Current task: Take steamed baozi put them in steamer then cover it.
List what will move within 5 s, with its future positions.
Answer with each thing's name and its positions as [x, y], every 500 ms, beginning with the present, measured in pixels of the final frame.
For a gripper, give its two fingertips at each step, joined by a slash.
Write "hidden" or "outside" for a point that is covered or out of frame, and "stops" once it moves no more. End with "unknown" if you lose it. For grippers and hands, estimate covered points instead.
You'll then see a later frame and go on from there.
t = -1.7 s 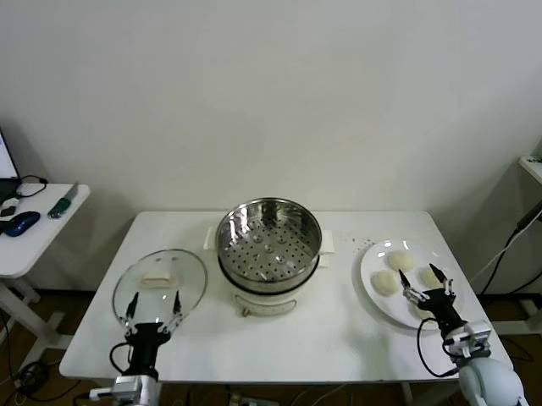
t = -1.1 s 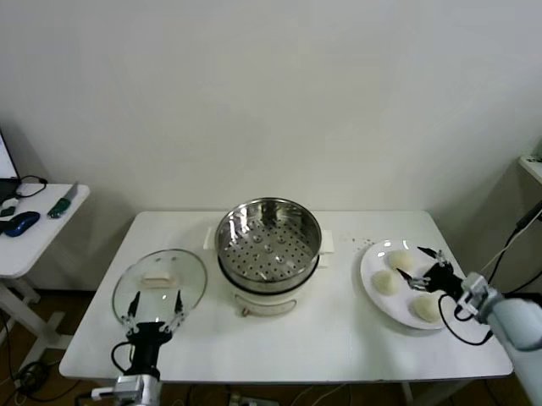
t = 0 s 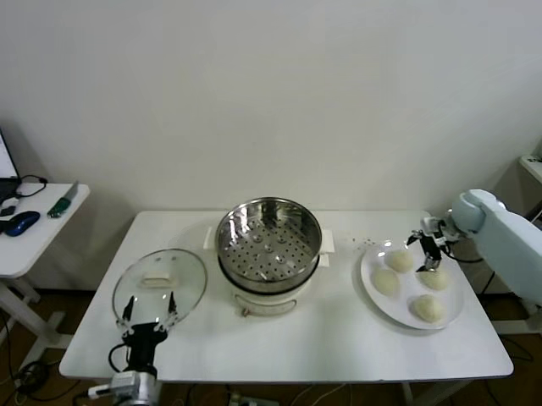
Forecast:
white baozi: [401, 261] [401, 261] [400, 260] [400, 260] [393, 238] [341, 201] [289, 199] [269, 217] [266, 228] stops
robot's left gripper: [132, 295]/[170, 290] [126, 300]/[164, 293] [121, 302]/[159, 294] [117, 304]/[156, 297] [115, 306]/[154, 299] [116, 308]/[155, 301] [111, 311]/[151, 305] [113, 313]/[153, 308] [113, 316]/[153, 311] [110, 318]/[151, 312] [117, 311]/[157, 307]
robot's right gripper: [409, 245]/[419, 272] [402, 248]/[412, 273] [400, 249]/[411, 272] [401, 248]/[411, 269] [381, 219]/[397, 238] [317, 183]/[340, 196] [267, 199]/[293, 203] [257, 221]/[282, 222] [255, 225]/[284, 226] [257, 209]/[286, 215] [318, 197]/[339, 220]

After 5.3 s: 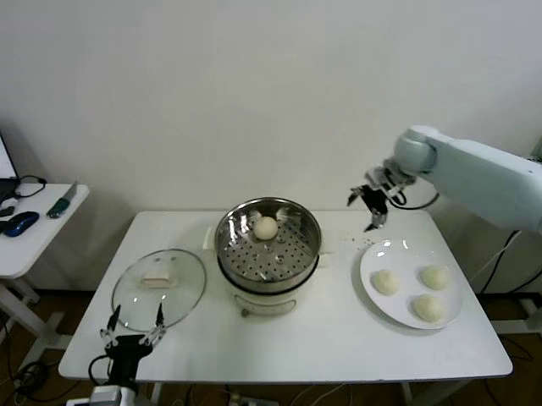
white baozi: [385, 282] [385, 282] [385, 282] [384, 282] [382, 274] [371, 234] [324, 195] [265, 206] [248, 237] [245, 248] [245, 248]
robot's left gripper: [118, 304]/[158, 302] [113, 298]/[154, 297] [110, 299]/[151, 297] [110, 300]/[151, 298] [112, 301]/[152, 299] [121, 302]/[161, 301] [130, 306]/[169, 307] [128, 309]/[168, 310] [127, 314]/[167, 315] stops
robot's right gripper: [367, 217]/[380, 244] [391, 255]/[400, 283] [388, 269]/[396, 295] [385, 271]/[393, 296] [386, 266]/[393, 288] [368, 210]/[373, 232] [308, 181]/[312, 204] [264, 202]/[269, 225] [250, 229]/[256, 252] [246, 234]/[252, 261] [267, 213]/[276, 239]

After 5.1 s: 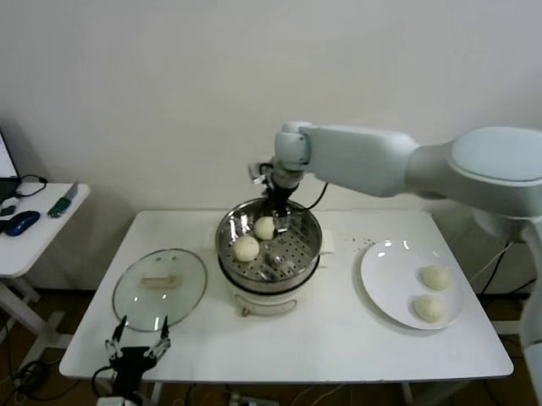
white baozi: [429, 308] [429, 308] [429, 308] [428, 308] [428, 308] [421, 293] [404, 266] [350, 219] [296, 228] [279, 257] [273, 264]
robot's left gripper: [124, 314]/[164, 314] [120, 313]/[160, 312] [118, 316]/[158, 316] [119, 319]/[159, 318] [119, 323]/[159, 323] [120, 321]/[159, 321] [119, 323]/[159, 323] [125, 324]/[165, 324] [122, 323]/[162, 323] [121, 327]/[161, 328] [118, 328]/[159, 328]
robot's right gripper: [277, 208]/[287, 234] [356, 222]/[368, 250] [409, 268]/[422, 297] [425, 291]/[439, 321] [425, 295]/[439, 323] [423, 294]/[436, 318] [393, 251]/[414, 270] [330, 208]/[357, 216] [275, 235]/[303, 236] [264, 263]/[293, 261] [259, 266]/[292, 263]

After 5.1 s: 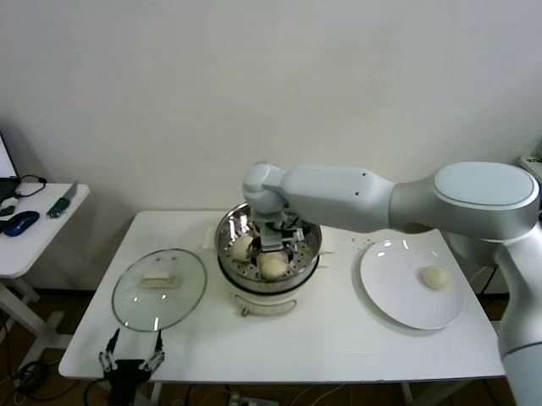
white baozi: [434, 277] [434, 277] [434, 277] [434, 277] [434, 277] [435, 277] [435, 277] [414, 245] [358, 190] [307, 200] [300, 215]
robot's left gripper: [118, 327]/[158, 328] [119, 323]/[159, 324] [120, 314]/[161, 314] [120, 316]/[161, 315] [121, 318]/[162, 317] [122, 317]/[162, 316] [121, 317]/[162, 316] [128, 318]/[169, 318] [136, 314]/[177, 314] stops
robot's right gripper: [260, 262]/[292, 260] [289, 222]/[321, 232] [371, 218]/[390, 243] [425, 247]/[439, 274] [440, 262]/[452, 289] [435, 265]/[445, 292] [435, 267]/[443, 290] [413, 232]/[417, 254] [357, 180]/[359, 203] [307, 191]/[310, 215] [296, 220]/[300, 243]

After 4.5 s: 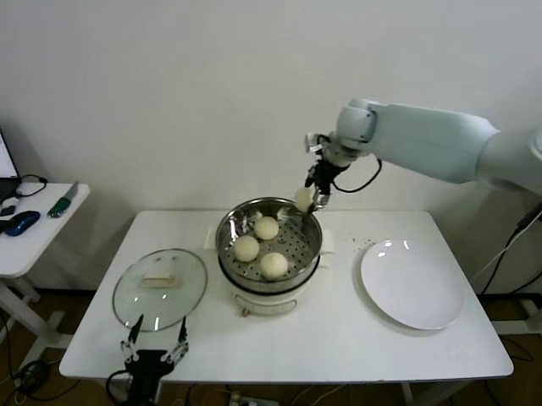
white baozi: [307, 200] [300, 215] [294, 230] [289, 242] stops
robot's left gripper: [141, 314]/[182, 315] [138, 316]/[179, 317] [138, 314]/[179, 314] [137, 311]/[177, 312] [134, 309]/[175, 311] [129, 304]/[171, 308] [130, 281]/[163, 298] [146, 272]/[160, 294] [148, 264]/[154, 286] [151, 258]/[156, 279] [153, 249]/[157, 269]
robot's right gripper: [307, 191]/[310, 215] [296, 220]/[300, 243] [293, 228]/[297, 254] [296, 215]/[300, 241] [306, 192]/[304, 220] [339, 171]/[322, 194] [381, 180]/[355, 192] [419, 222]/[390, 227] [436, 252]/[406, 256] [441, 267]/[411, 271] [437, 270]/[407, 275]

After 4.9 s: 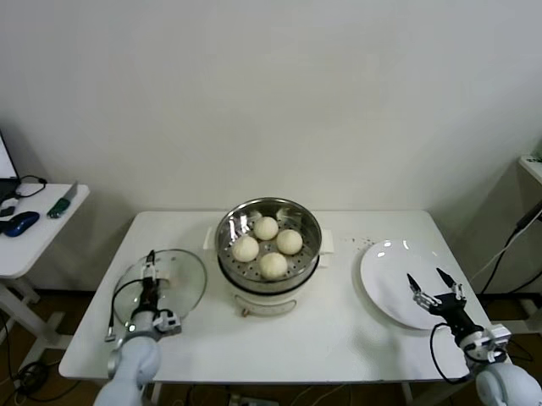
glass lid with cream handle: [159, 289] [155, 286] [151, 279] [154, 255] [157, 231] [204, 229] [256, 233] [269, 236] stops
robot's left gripper: [152, 250]/[157, 270] [155, 253]/[158, 264] [146, 253]/[147, 255] [122, 231]/[123, 233] [133, 196]/[135, 198] [198, 193]/[199, 196] [250, 196]/[251, 198] [268, 201]/[268, 203] [267, 205]/[268, 207] stops
robot's right gripper: [438, 270]/[408, 275] [432, 271]/[402, 276] [428, 268]/[398, 274] [424, 262]/[395, 269] [415, 254]/[387, 261] [418, 251]/[390, 258] [424, 254]/[396, 261] [427, 256]/[399, 263] [426, 254]/[398, 261] stops

